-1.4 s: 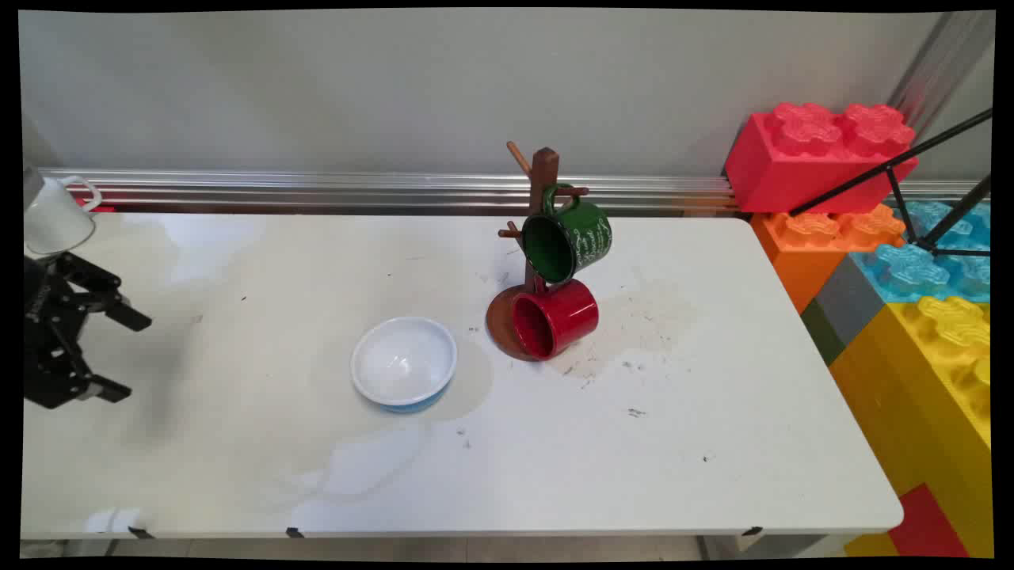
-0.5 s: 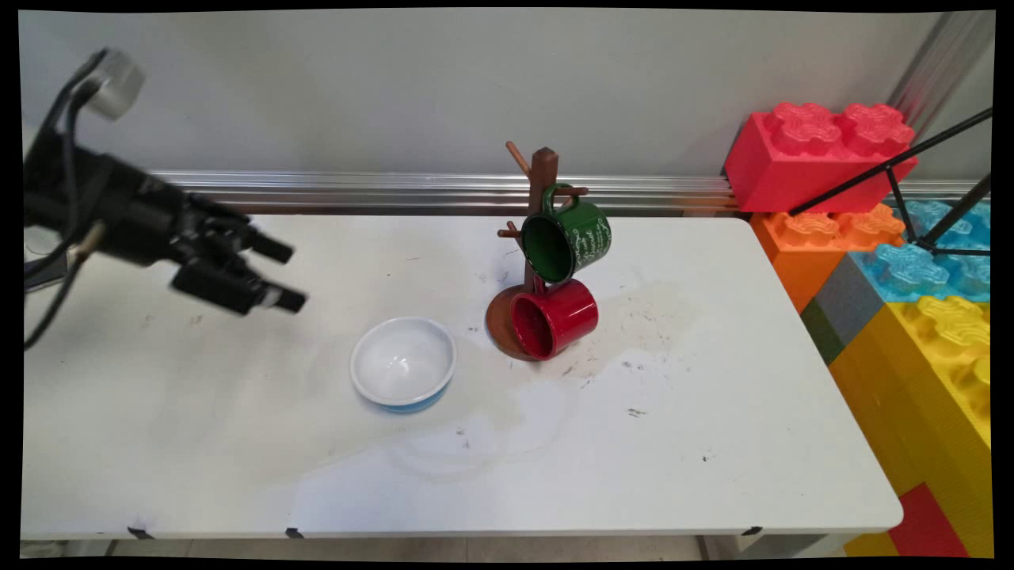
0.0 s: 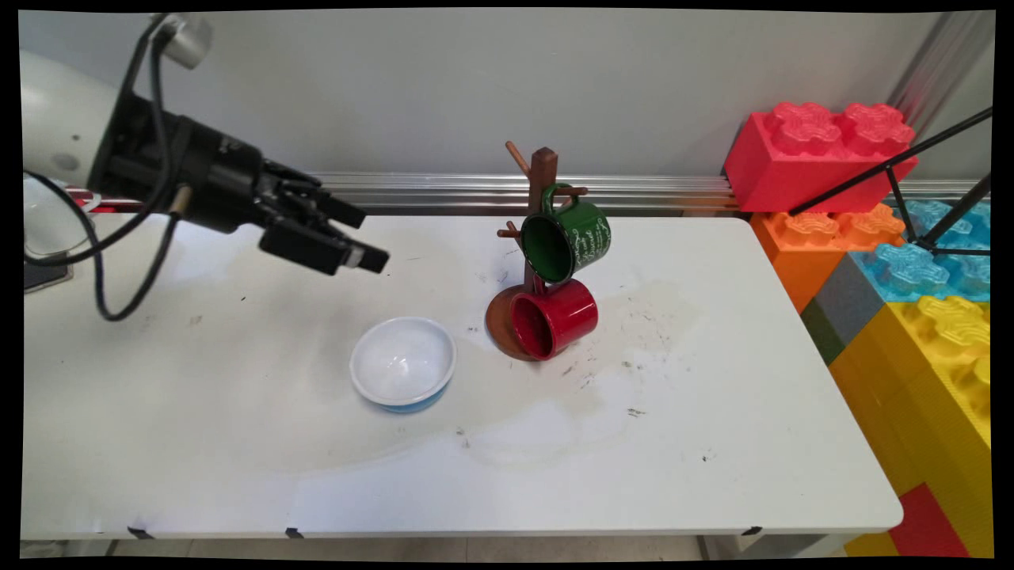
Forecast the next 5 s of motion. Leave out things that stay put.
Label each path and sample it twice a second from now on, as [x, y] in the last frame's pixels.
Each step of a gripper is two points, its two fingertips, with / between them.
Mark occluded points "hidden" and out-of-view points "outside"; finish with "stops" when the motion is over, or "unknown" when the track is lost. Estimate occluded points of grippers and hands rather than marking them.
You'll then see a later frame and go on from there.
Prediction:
robot gripper: [385, 263]/[363, 220] [452, 266]/[422, 227] [519, 269]/[482, 233] [571, 272]/[528, 239] [592, 278]/[547, 244] [608, 278]/[561, 245] [615, 272]/[566, 240] [619, 266]/[570, 236] [621, 259]/[572, 232] [617, 252]/[574, 230] [604, 247]/[576, 232]

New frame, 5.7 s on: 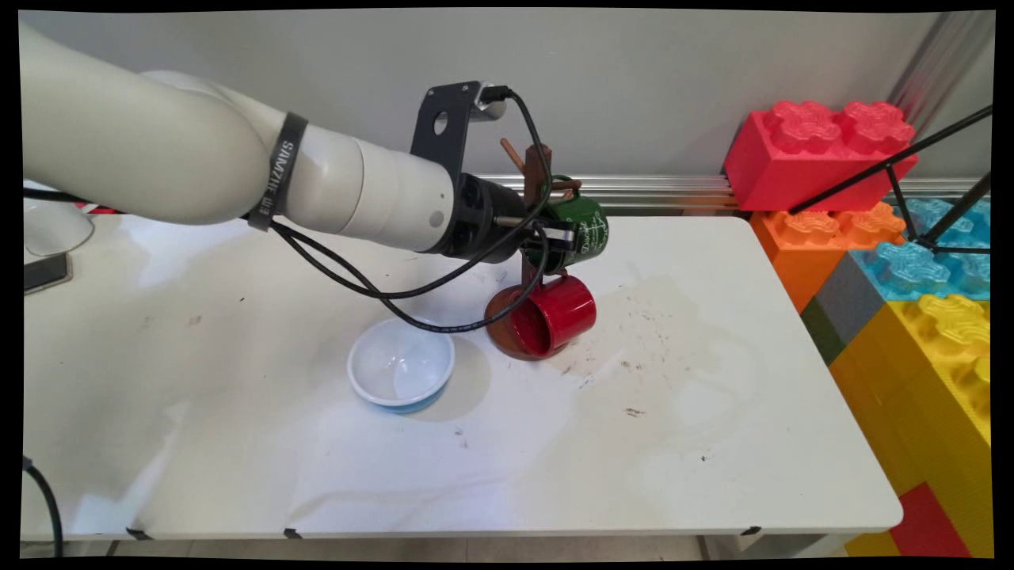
green mug with white lettering: [564, 233] [570, 233] [576, 234] [583, 235] [595, 238] [615, 249] [620, 258] [608, 261] [581, 268] [534, 281] [464, 288]
robot gripper: [586, 239]/[578, 234] [594, 238]/[586, 234] [601, 237]/[593, 233] [609, 236]/[601, 233] [621, 240]/[612, 236] [641, 250]/[631, 246] [644, 260]/[635, 255] [629, 266]/[621, 261] [598, 274]/[593, 269] [548, 292]/[544, 285] [475, 303]/[474, 295]

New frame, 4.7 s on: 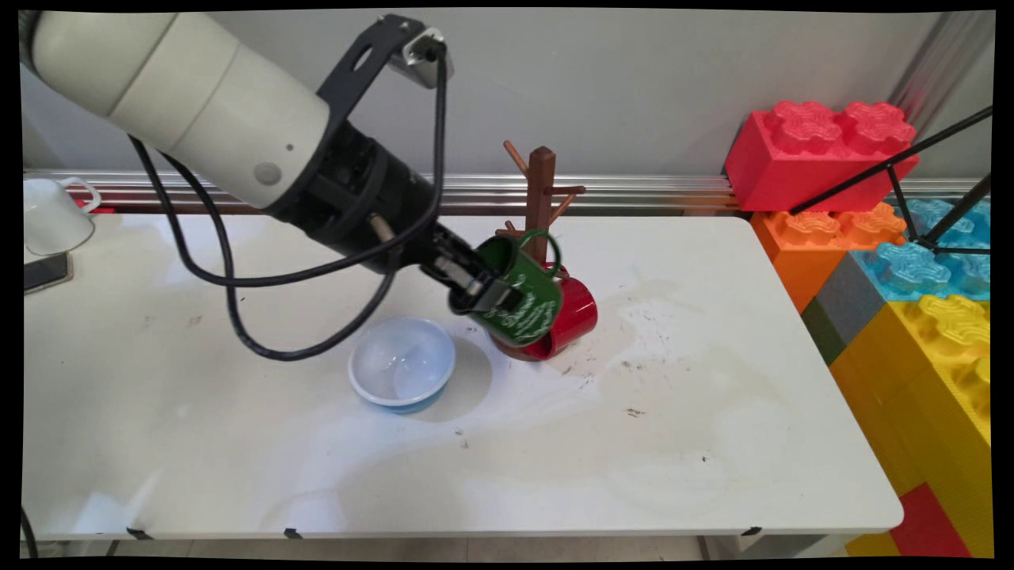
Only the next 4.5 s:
green mug with white lettering: [507, 290] [426, 287] [360, 263] [347, 237] [358, 238] [364, 258] [362, 278] [364, 288] [368, 295] [371, 298]
robot gripper: [520, 302]/[517, 295] [437, 304]/[436, 296] [357, 280]/[360, 273] [339, 254]/[344, 247] [350, 255]/[353, 249] [356, 276]/[359, 269] [352, 295]/[355, 289] [355, 306]/[358, 300] [358, 313]/[361, 306] [360, 315]/[363, 309]

